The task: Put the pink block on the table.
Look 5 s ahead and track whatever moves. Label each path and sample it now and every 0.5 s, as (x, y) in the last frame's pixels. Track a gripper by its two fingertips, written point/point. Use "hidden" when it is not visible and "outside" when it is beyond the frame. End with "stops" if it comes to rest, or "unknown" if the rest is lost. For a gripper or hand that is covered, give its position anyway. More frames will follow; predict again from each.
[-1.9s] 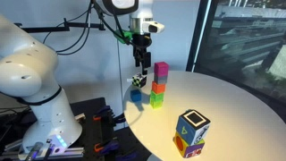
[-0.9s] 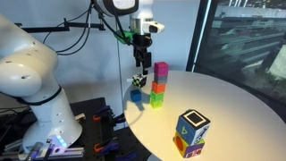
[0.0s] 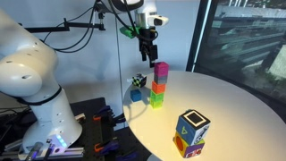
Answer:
gripper: (151, 68)/(145, 62) (154, 64)/(147, 58) (159, 63)/(153, 58) (162, 64)/(155, 59) (163, 65)/(156, 60) (165, 66)/(158, 60) (166, 66)/(158, 61) (166, 66)/(159, 61) (166, 65)/(159, 60) (166, 66)/(159, 61) (164, 68)/(158, 63)

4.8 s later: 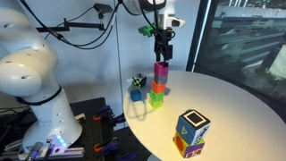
pink block: (161, 69) (161, 69) (161, 68) (159, 66) (159, 71) (161, 80) (164, 90) (166, 99) (168, 107) (168, 114) (167, 116)
gripper: (165, 67)/(158, 62) (163, 69)/(158, 65) (162, 69)/(158, 66) (160, 65)/(156, 62) (159, 71)/(156, 67) (161, 81)/(158, 77) (165, 92)/(161, 87) (168, 101)/(163, 96) (170, 109)/(165, 103) (170, 117)/(164, 110) (169, 120)/(163, 113)

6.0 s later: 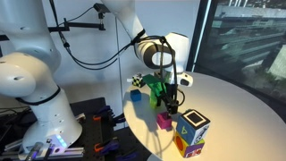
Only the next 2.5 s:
gripper: (167, 119)/(158, 107) (158, 111)/(151, 101) (151, 97)/(146, 88) (150, 81)/(144, 75) (150, 66)/(143, 61) (142, 59)/(136, 54)

